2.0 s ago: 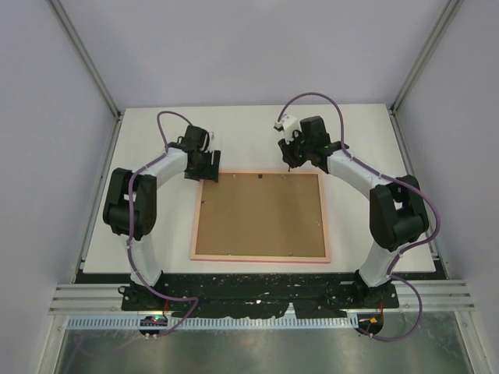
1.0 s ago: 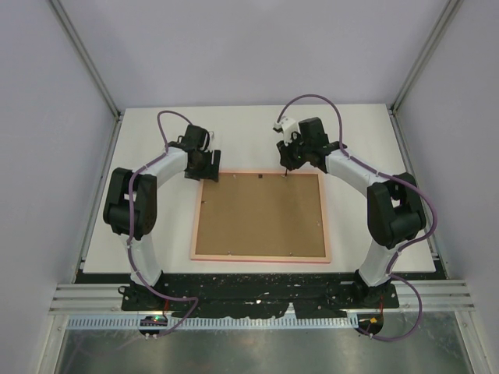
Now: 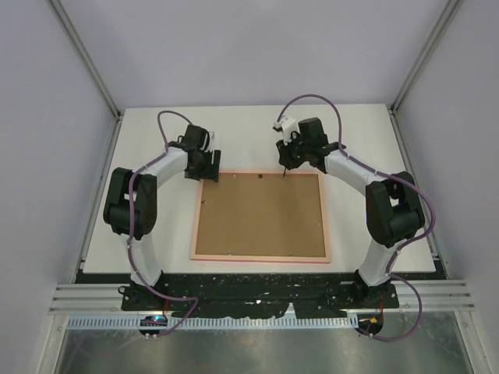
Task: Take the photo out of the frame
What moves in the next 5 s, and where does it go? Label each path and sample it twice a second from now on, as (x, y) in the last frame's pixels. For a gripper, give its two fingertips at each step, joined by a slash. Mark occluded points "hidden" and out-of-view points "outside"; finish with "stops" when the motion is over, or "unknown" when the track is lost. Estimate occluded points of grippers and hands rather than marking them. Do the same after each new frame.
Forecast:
thin black screwdriver: (287, 166) (286, 166) (284, 166) (275, 162) (267, 158) (258, 154) (242, 158) (241, 159) stops
robot's right gripper: (280, 162)/(285, 159) (281, 163)/(285, 159) (279, 164)/(283, 160) (277, 167)/(281, 163) (276, 167)/(280, 164) (266, 151)/(270, 147) (236, 157)/(239, 153) (235, 160)/(239, 157) stops

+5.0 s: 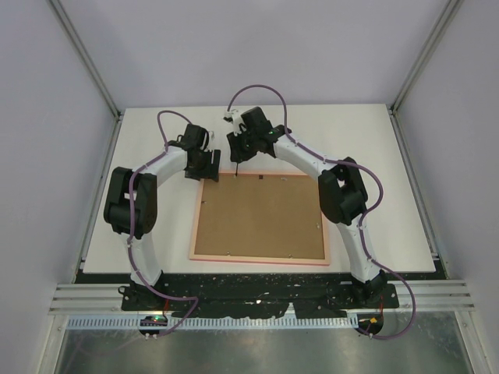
pink picture frame: (260, 216) (260, 216) (260, 216) (260, 216) (261, 216) (265, 218) (270, 219) (272, 218) stops
thin black screwdriver: (238, 161) (237, 162) (238, 162) (249, 166) (262, 167) (270, 160) (276, 153) (267, 156) (254, 161) (248, 162) (244, 161)
robot's left gripper: (201, 179)/(218, 180) (201, 179)/(218, 180) (201, 179)/(218, 180) (201, 179)/(218, 180) (201, 179)/(218, 179) (202, 184)/(217, 181) (210, 186)/(214, 185) stops
robot's right gripper: (231, 160)/(236, 158) (231, 161)/(236, 158) (231, 161)/(236, 158) (232, 161)/(237, 158) (256, 164)/(260, 159) (277, 153)/(281, 148) (276, 153)/(280, 149) (255, 149)/(259, 146) (245, 160)/(248, 156) (243, 156)/(247, 152) (238, 160)/(242, 156)

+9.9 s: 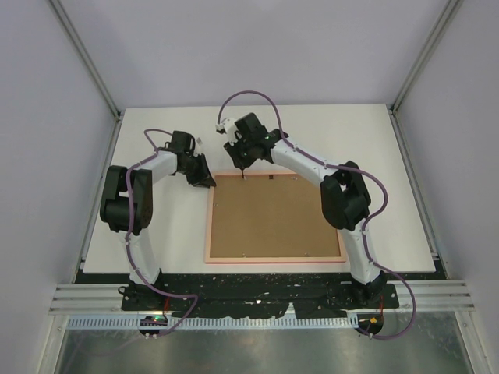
thin black screwdriver: (242, 167) (245, 161) (245, 163) (243, 164) (242, 166) (240, 170) (242, 177) (239, 179) (228, 168) stops
robot's right gripper: (237, 165)/(241, 161) (239, 160)/(243, 156) (240, 164)/(244, 160) (237, 164)/(241, 160) (234, 165)/(238, 161) (232, 169)/(236, 165) (237, 177)/(241, 173) (230, 172)/(233, 169) (221, 168)/(224, 165) (227, 169)/(231, 167) (228, 166)/(232, 164)

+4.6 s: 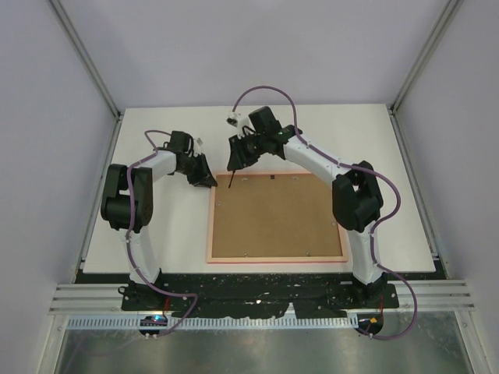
thin black screwdriver: (235, 170) (231, 169) (227, 169) (222, 176) (222, 176) (221, 179) (220, 185) (220, 193) (227, 186) (237, 174) (242, 172)
robot's right gripper: (228, 169)/(232, 167) (228, 165)/(232, 163) (222, 168)/(226, 165) (214, 177)/(218, 173) (216, 176)/(221, 172) (215, 178)/(219, 175) (213, 184)/(217, 181) (209, 191)/(212, 188) (236, 182)/(239, 179) (232, 171)/(235, 170) (238, 168)/(242, 167)

